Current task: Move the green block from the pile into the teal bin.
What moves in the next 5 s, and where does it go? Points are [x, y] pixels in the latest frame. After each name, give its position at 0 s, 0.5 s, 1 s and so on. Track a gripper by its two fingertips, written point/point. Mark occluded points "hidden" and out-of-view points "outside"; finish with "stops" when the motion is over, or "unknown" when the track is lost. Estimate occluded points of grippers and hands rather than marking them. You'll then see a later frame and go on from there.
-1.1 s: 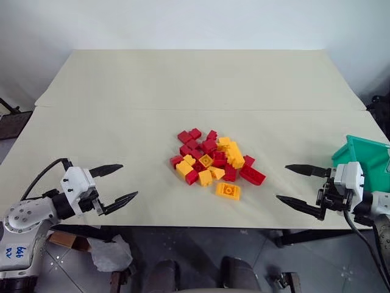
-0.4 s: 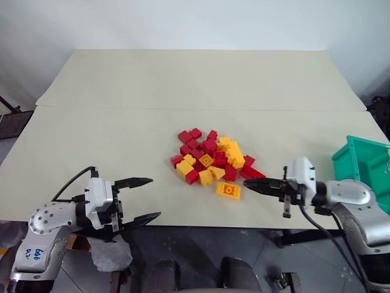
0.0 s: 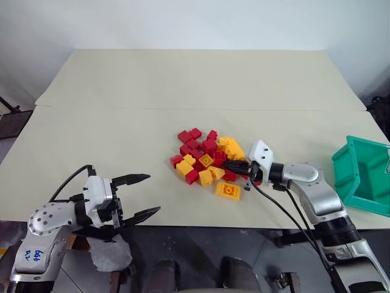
green block: hidden [232, 149] [233, 151] [233, 151] [233, 150] [235, 146] [239, 144] [238, 147] [238, 147] [241, 144] [288, 139]
long yellow block: [235, 150] [237, 137] [234, 131] stops
small red block: [219, 159] [218, 158] [219, 159] [219, 159] [220, 158] [225, 155] [229, 151] [227, 154] stops
left gripper: [151, 176]/[161, 207] [147, 169]/[159, 198] [144, 169]/[157, 197] [145, 167]/[158, 195] [148, 165]/[161, 193] [149, 164]/[162, 192] [153, 161]/[165, 189] [154, 161]/[166, 189] [151, 162]/[164, 189] [152, 162]/[164, 189] [165, 160]/[175, 190]
right gripper: [222, 163]/[222, 165] [223, 154]/[223, 158] [219, 170]/[220, 173] [245, 146]/[237, 159] [239, 139]/[227, 157] [238, 139]/[230, 154] [241, 137]/[233, 150] [244, 138]/[233, 152] [248, 135]/[235, 151] [247, 135]/[235, 147] [288, 134]/[282, 144]

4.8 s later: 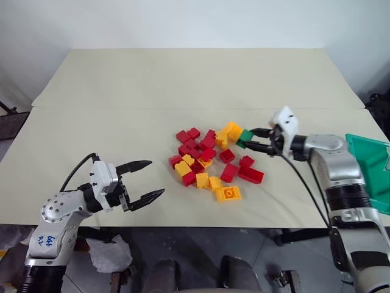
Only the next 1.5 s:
green block: [245, 139] [352, 141] [379, 157] [367, 168]
left gripper: [152, 161]/[165, 189] [183, 159]/[191, 190] [190, 159]/[197, 190] [172, 156]/[182, 184]
right gripper: [249, 131]/[241, 143] [346, 140]/[342, 145] [369, 154]/[367, 159] [353, 140]/[354, 146]

